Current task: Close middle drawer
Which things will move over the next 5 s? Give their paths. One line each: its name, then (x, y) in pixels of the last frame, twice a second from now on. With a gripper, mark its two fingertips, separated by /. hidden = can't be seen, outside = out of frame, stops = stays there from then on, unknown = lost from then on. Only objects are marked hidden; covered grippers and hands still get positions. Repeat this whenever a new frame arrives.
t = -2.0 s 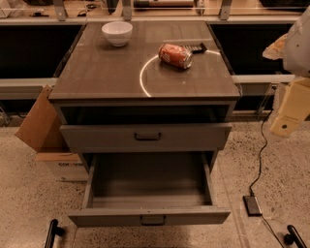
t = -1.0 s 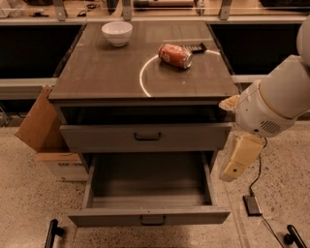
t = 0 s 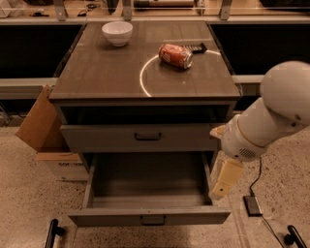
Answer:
robot gripper: (211, 133)/(212, 197) (206, 145)/(209, 208) (201, 158)/(206, 218) (197, 169)/(204, 224) (193, 180)/(201, 230) (190, 193)/(197, 231) (189, 212)/(191, 221) (188, 219)/(190, 223) (188, 226)/(190, 231) (190, 226)/(192, 231) (197, 224)/(199, 229)

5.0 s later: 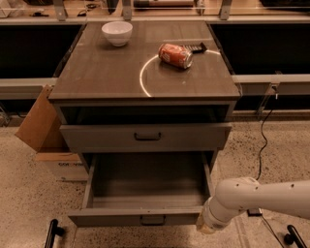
grey drawer with black handle: (150, 191) (150, 187) (150, 184) (150, 179) (150, 177) (150, 175) (150, 170) (150, 167) (150, 165) stops
robot gripper: (197, 224)/(199, 229) (197, 218)/(199, 223) (197, 212)/(199, 216) (197, 204)/(199, 209) (198, 199)/(200, 204) (199, 195)/(201, 200) (201, 188)/(201, 192) (201, 181)/(202, 185) (201, 177)/(202, 181) stops

